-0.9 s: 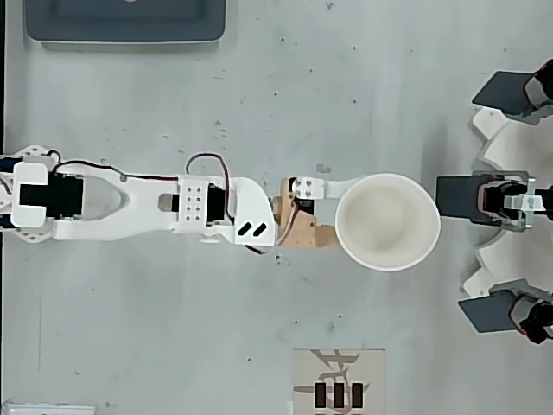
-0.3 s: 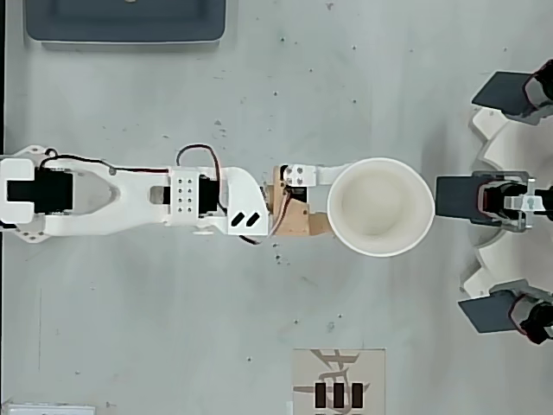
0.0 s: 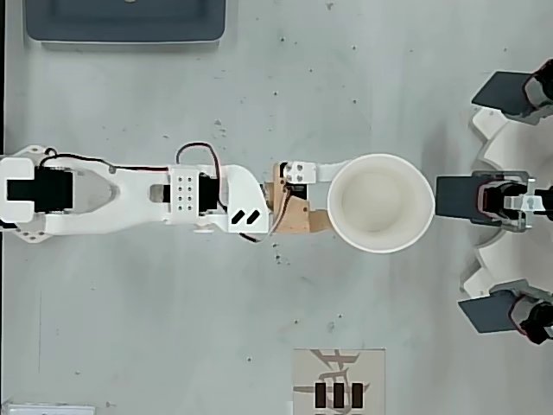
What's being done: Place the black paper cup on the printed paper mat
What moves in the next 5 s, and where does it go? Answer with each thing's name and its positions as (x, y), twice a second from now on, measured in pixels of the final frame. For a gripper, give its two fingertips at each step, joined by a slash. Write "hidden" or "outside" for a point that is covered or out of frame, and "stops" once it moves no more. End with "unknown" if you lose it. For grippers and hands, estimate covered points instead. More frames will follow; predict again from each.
black paper cup with white interior: (378, 203) (378, 203) (368, 203) (328, 225) (288, 248) (260, 275) (280, 325) (300, 373) (322, 408) (333, 413) (341, 413)
gripper: (377, 203)/(377, 202) (377, 203)/(377, 202) (365, 203)/(365, 202) (326, 203)/(326, 202) (284, 218)/(284, 217) (257, 275)/(258, 275) (265, 332)/(265, 330) (306, 365)/(307, 364) (326, 410)/(327, 409) outside outside

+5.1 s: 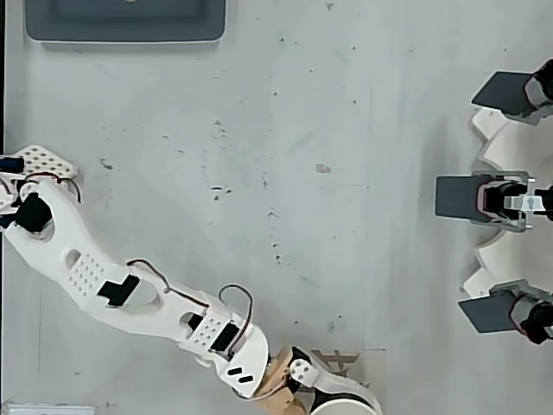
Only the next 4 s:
gripper: outside outside/(358, 413) outside/(365, 405) outside/(350, 390) outside/(314, 361) (267, 361)/(305, 297) (306, 243)/(314, 179) (311, 179)/(307, 129) (313, 180)/(312, 169)

